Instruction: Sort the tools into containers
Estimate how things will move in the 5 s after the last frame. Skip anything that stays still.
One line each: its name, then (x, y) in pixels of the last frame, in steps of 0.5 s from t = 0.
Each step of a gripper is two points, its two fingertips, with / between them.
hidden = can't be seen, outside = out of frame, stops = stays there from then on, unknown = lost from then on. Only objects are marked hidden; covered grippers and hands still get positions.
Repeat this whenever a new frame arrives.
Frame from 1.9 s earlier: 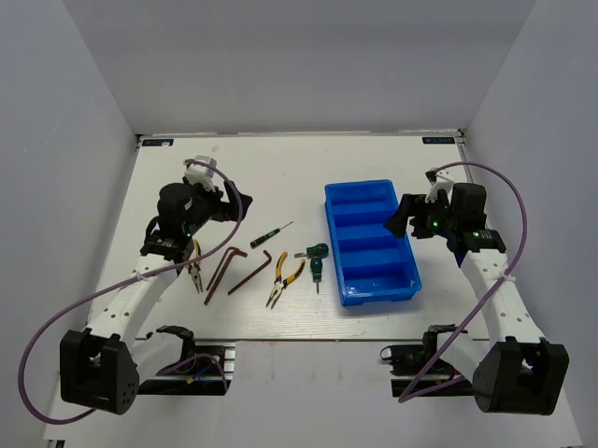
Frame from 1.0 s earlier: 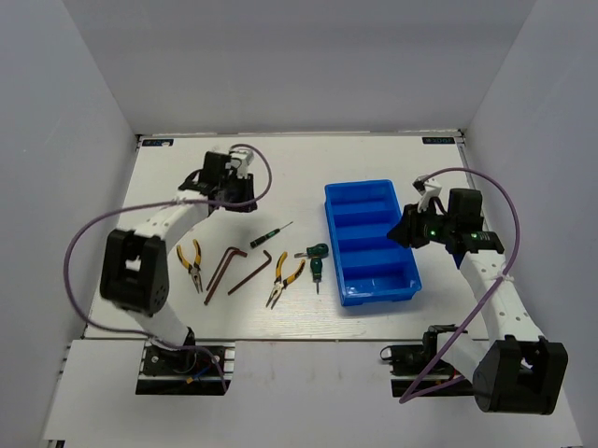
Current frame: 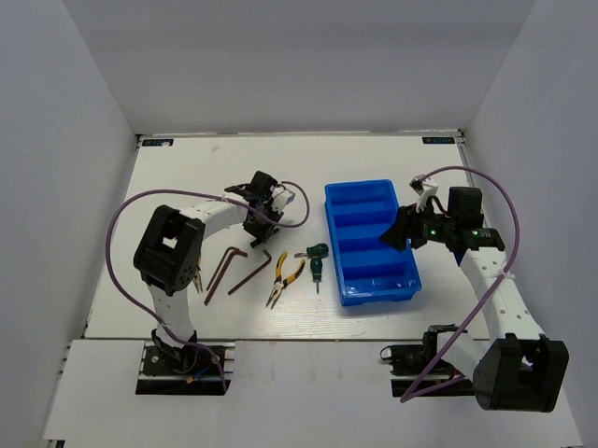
thin black-green screwdriver: (270, 235) (271, 224) (340, 178) (363, 175) (357, 194) (355, 202) stops
yellow-handled pliers: (192, 264) (192, 264) hidden (192, 264) hidden hidden (192, 264) (192, 264) (192, 264) (193, 265) (214, 220)
robot's left gripper: (259, 237)/(265, 241) (263, 228)/(267, 230) (332, 173)/(334, 177) (358, 186)/(360, 189) (352, 183)/(359, 193) (325, 196)/(326, 196) (231, 233)/(258, 234) (198, 246)/(216, 240) (189, 250)/(203, 246) (196, 249)/(199, 248) (211, 207)/(214, 207)

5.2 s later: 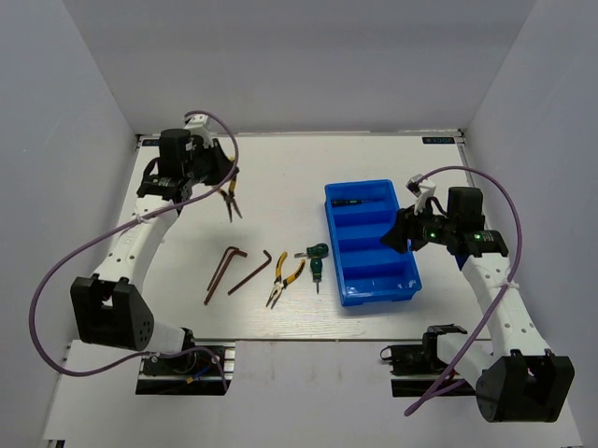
yellow-handled pliers: (228, 191) (313, 186) (355, 196) (354, 199) (358, 205) (360, 207) (361, 204) hidden (356, 201) stops
robot's left gripper: (236, 170)/(238, 170) (328, 168)/(330, 169) (372, 182)/(374, 183) (365, 183)/(368, 183) (367, 189)/(370, 189) (365, 192)/(374, 192) (366, 192)/(378, 192) (368, 173)/(390, 174) (350, 185)/(361, 187) (355, 194)/(368, 196) (362, 195)/(367, 196)
robot's right gripper: (381, 239)/(392, 232) (393, 231)/(401, 228) (411, 221)/(416, 220) stops

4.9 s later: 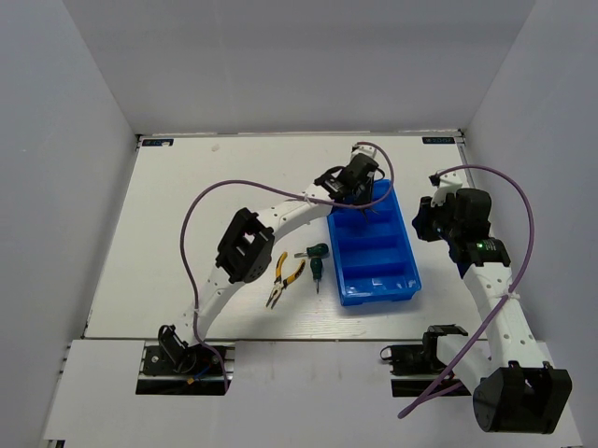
yellow-handled pliers: (358, 202) (359, 203) (363, 204) (362, 205) (362, 204) (355, 207) (355, 210) (357, 215) (357, 219) (359, 213) (360, 206)
robot's left gripper: (359, 195)/(368, 197) (364, 196)/(368, 197) (369, 201)/(373, 202) (362, 205)/(366, 206) (369, 197)/(373, 198) (358, 200)/(362, 200) (358, 202)/(362, 202) (360, 209)/(364, 208) (361, 213)/(365, 213) (365, 205)/(369, 205) (365, 198)/(369, 197)

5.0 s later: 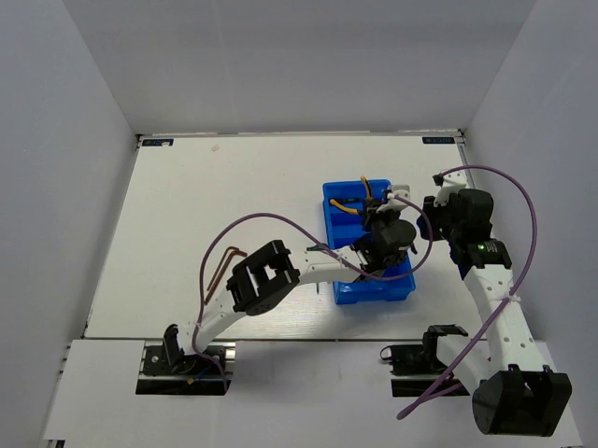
yellow-handled pliers: (360, 206) (353, 207) (351, 213) stops
robot's left gripper: (365, 198)/(369, 197) (359, 199)/(363, 198) (355, 206)/(360, 206) (352, 211)/(361, 211) (353, 208)/(367, 208) (330, 188)/(357, 191) (274, 245)/(283, 249) (241, 231)/(267, 234) (180, 239)/(211, 234) stops
robot's right gripper: (419, 220)/(424, 219) (419, 220)/(425, 219) (419, 220)/(425, 219) (419, 220)/(425, 219) (418, 220)/(426, 219) (413, 222)/(416, 222) (373, 230)/(378, 226) (328, 257)/(323, 237) (311, 277)/(304, 270) (299, 279)/(292, 273) (295, 277)/(291, 272)

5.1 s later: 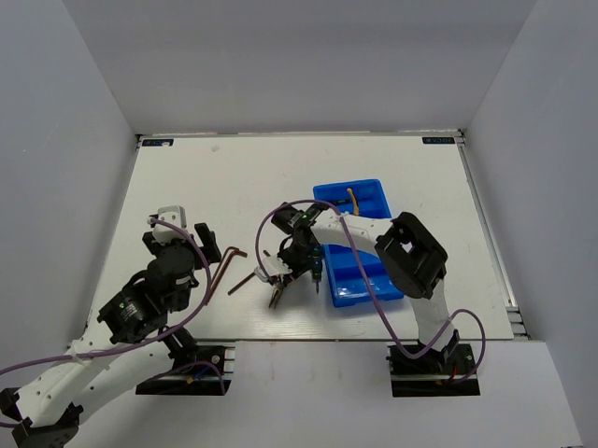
yellow-handled pliers: (283, 281) (277, 282) (260, 268) (286, 228) (350, 219) hidden hidden (362, 227) stops
robot's left gripper: (180, 236)/(212, 232) (180, 236)/(212, 232) (174, 237)/(205, 231) (172, 237)/(203, 231) (177, 236)/(208, 231) (179, 236)/(210, 231) (191, 234)/(223, 233) (248, 244)/(261, 248) (256, 257)/(268, 262) (257, 265)/(264, 268) (260, 266)/(261, 267)
robot's right gripper: (295, 278)/(290, 273) (293, 285)/(292, 284) (268, 266)/(267, 264) (295, 227)/(295, 224) (359, 216)/(360, 214) (368, 222)/(368, 220) (364, 227)/(364, 218) (366, 193)/(366, 193) (368, 227)/(371, 225) (375, 225)/(378, 223) (377, 225)/(381, 223)

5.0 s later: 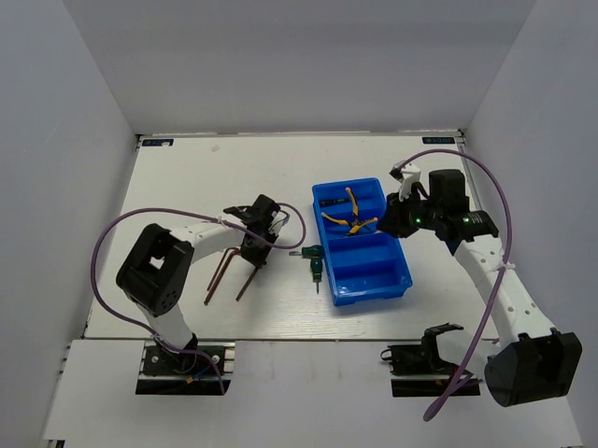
brown hex key: (253, 274) (276, 267) (314, 254) (352, 240) (358, 249) (362, 258) stops
robot's left gripper: (259, 266)/(261, 267) (276, 240)/(278, 241) (347, 215)/(348, 217) (367, 224)/(368, 225) (358, 222)/(368, 233) (295, 224)/(295, 224) (224, 253)/(240, 254) (229, 258)/(238, 259) (227, 249)/(232, 249) (223, 256)/(229, 257) (222, 259)/(227, 260)
robot's right gripper: (377, 225)/(381, 223) (377, 225)/(377, 225) (405, 214)/(405, 214) (413, 211)/(413, 211) (413, 211)/(413, 211) (398, 216)/(398, 216) (390, 222)/(390, 222) stops

